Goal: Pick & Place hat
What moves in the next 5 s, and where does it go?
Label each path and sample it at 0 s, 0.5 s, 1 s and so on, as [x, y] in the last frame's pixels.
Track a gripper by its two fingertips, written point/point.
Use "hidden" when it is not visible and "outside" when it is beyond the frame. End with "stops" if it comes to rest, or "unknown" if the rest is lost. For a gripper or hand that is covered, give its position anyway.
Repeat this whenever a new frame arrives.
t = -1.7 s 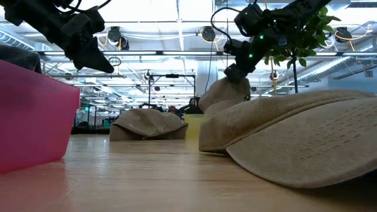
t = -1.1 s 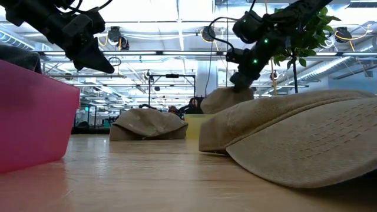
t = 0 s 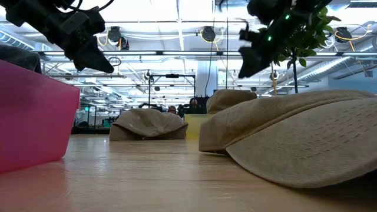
tan baseball cap: [299, 135] [299, 135] [299, 135] [299, 135] [299, 135] [299, 135] [299, 135] [312, 136] [296, 108] [208, 63] [184, 57]
left gripper: [113, 71]/[111, 71] [114, 71]/[111, 71] [113, 71]/[111, 72] [112, 75]/[110, 65] [108, 69]/[103, 55] [155, 71]/[148, 73] [219, 99]/[202, 109] [243, 109]/[232, 112] [223, 72]/[215, 73] [185, 8]/[179, 8] [171, 15]/[167, 14]
right gripper: [239, 78]/[247, 77] [234, 65]/[238, 65] [229, 64]/[232, 65] [227, 32]/[230, 34] [239, 46]/[242, 48] [283, 52]/[287, 53] [295, 43]/[299, 45] [294, 41]/[298, 43] [292, 45]/[296, 47] [293, 60]/[296, 61] [284, 64]/[287, 65]

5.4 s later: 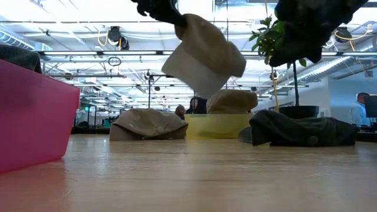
tan baseball cap: [204, 56] [213, 69] [222, 81] [225, 87] [224, 97] [224, 101] stops
left gripper: [186, 25]/[183, 25] [197, 38]/[195, 38] [206, 59]/[203, 60] [206, 67]/[203, 68] [199, 81]/[197, 82] [197, 89]/[196, 87] [187, 79]/[184, 77] [174, 62]/[169, 61] [174, 51]/[171, 51] [151, 47]/[148, 48] [116, 46]/[113, 42]
right gripper: [269, 64]/[272, 66] [256, 64]/[259, 66] [248, 62]/[251, 64] [240, 65]/[242, 67] [235, 67]/[238, 69] [236, 68]/[239, 70] [243, 70]/[245, 71] [251, 71]/[254, 73] [254, 74]/[257, 76] [239, 50]/[242, 52] [232, 35]/[236, 38]

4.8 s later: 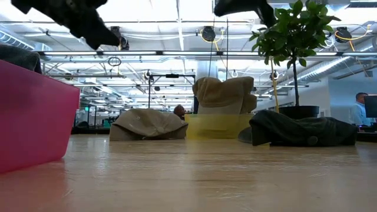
dark green baseball cap: [299, 130] [299, 130] [299, 130] [299, 130] [298, 130] [296, 130] [294, 119] [292, 94] [239, 50] [250, 83] [261, 115]
left gripper: [120, 44]/[117, 44] [111, 48]/[108, 40] [107, 51]/[103, 37] [107, 52]/[103, 38] [108, 51]/[103, 37] [110, 49]/[103, 36] [113, 46]/[107, 37] [118, 41]/[115, 40] [122, 35]/[120, 35] stops
right gripper: [214, 13]/[217, 15] [257, 69]/[263, 71] [285, 106]/[303, 109] [287, 114]/[320, 126] [288, 123]/[321, 140] [296, 131]/[324, 140] [299, 116]/[314, 120] [289, 74]/[295, 75] [270, 21]/[279, 21] [267, 49]/[275, 51] [263, 77]/[272, 82]

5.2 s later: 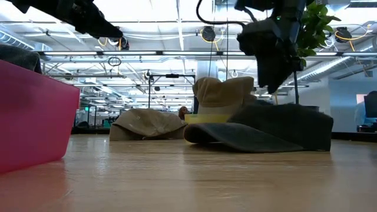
dark green baseball cap: [266, 128] [266, 130] [266, 130] [256, 132] [261, 132] [246, 100] [206, 64] [152, 22] [99, 17] [46, 12] [18, 16]
left gripper: [122, 35]/[120, 35] [122, 36]/[120, 36] [123, 37]/[120, 37] [124, 38]/[121, 38] [125, 34]/[122, 34] [125, 20]/[123, 20] [123, 15]/[120, 16] [118, 9]/[115, 9] outside outside outside
right gripper: [262, 88]/[271, 94] [287, 91]/[308, 101] [280, 111]/[300, 116] [274, 126]/[287, 129] [281, 130]/[288, 132] [244, 71]/[249, 72] [209, 29]/[214, 31] outside outside outside outside

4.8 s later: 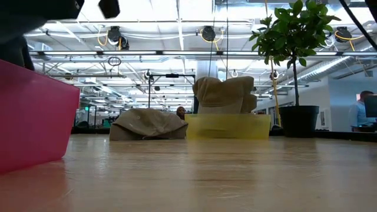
dark green baseball cap: [15, 9] [22, 26] [29, 43] [32, 50] stops
tan baseball cap: [148, 125] [148, 125] [148, 125] [148, 125] [148, 125] [148, 125] [148, 125] [148, 125] [148, 125] [147, 125] [150, 113]
left gripper: outside outside outside outside [123, 22]/[121, 24] [154, 35]/[151, 39] [160, 45]/[157, 54] [155, 69]/[152, 69] [159, 94]/[156, 81] [163, 116]/[160, 112] [165, 103]/[162, 100]
right gripper: outside outside [144, 6]/[148, 5] [188, 13]/[192, 12] [249, 37]/[252, 38] [278, 55]/[282, 57] [268, 57]/[270, 60] [258, 57]/[261, 59] [253, 60]/[256, 63] [251, 63]/[253, 66] [249, 62]/[252, 65]

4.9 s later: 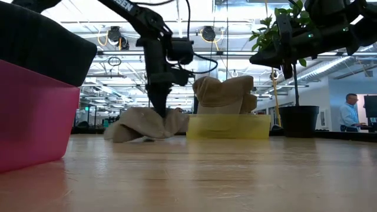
tan baseball cap: [224, 101] [224, 101] [224, 101] [224, 101] [224, 101] [224, 101] [227, 103] [229, 104] [230, 104] stops
tan baseball cap: [147, 124] [161, 68] [167, 59] [172, 49] [177, 40] [177, 53] [192, 71] [206, 84] [212, 84] [214, 87] [215, 92]
left gripper: [164, 117]/[161, 114] [168, 45]/[163, 45] [172, 37]/[167, 37] [175, 28]/[171, 28] [179, 19]/[176, 20] [169, 32]/[162, 37] [169, 45]/[161, 50] [186, 71]/[178, 74] [201, 86]/[194, 89] [203, 93]/[197, 97] [203, 100]/[197, 103]
right gripper: [249, 60]/[252, 63] [249, 69]/[252, 73] [228, 57]/[231, 60] [207, 44]/[210, 46] [186, 31]/[188, 33] [187, 34]/[190, 36] [199, 53]/[202, 55] [210, 69]/[214, 71] [213, 69]/[217, 71] [212, 71]/[216, 73] [213, 75]/[217, 78]

